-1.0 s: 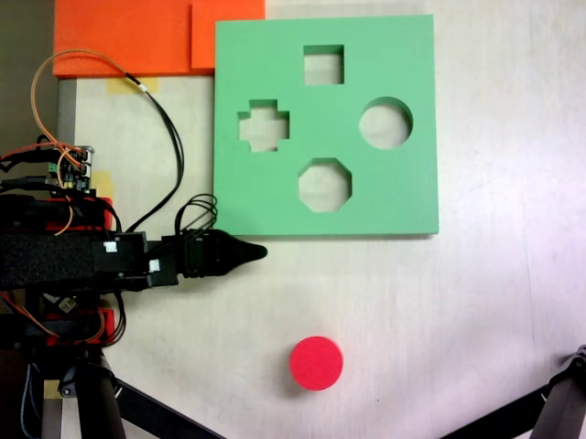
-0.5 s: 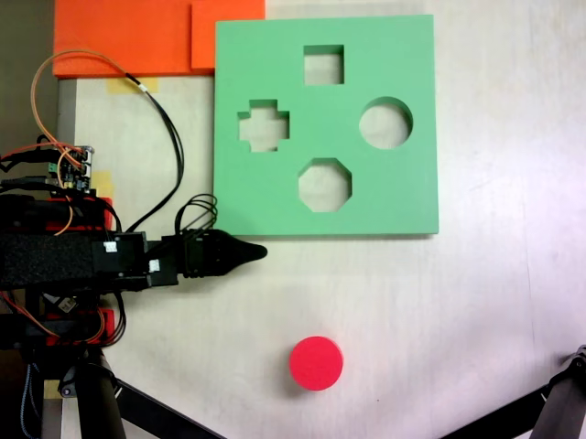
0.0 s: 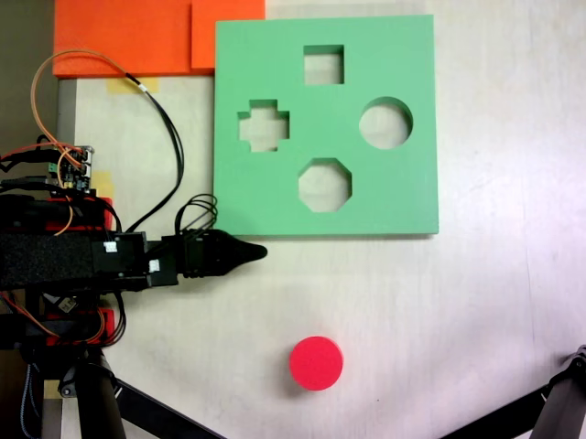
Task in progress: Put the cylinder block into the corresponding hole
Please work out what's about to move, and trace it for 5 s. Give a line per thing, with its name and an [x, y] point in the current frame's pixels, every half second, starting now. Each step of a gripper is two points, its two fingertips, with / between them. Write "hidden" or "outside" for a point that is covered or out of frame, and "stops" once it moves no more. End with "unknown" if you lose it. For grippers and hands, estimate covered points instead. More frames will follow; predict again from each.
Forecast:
red cylinder block: [316, 363] [316, 363] [316, 363] [316, 363] [316, 363] [316, 363] [322, 360] [316, 340] [326, 266] [365, 158] [382, 115]
black robot gripper: [266, 252]/[266, 252] [269, 255]/[265, 307] [271, 249]/[255, 321] [288, 267]/[260, 344] [316, 301]/[275, 374] [343, 335]/[290, 403] [348, 341]/[315, 398] [338, 318]/[310, 377] [342, 239]/[332, 305] [366, 128]/[382, 190] [377, 85]/[403, 149]

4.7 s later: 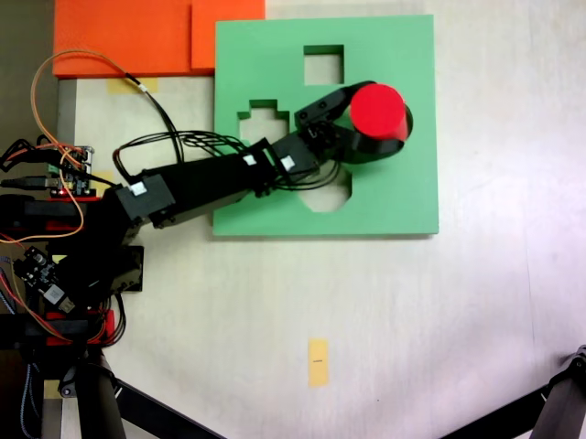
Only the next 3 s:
black robot gripper: [375, 84]/[403, 144] [378, 85]/[403, 152] [381, 86]/[404, 161] [361, 103]/[374, 191] [315, 199]/[318, 237] [283, 257]/[284, 257] [266, 259]/[266, 259]

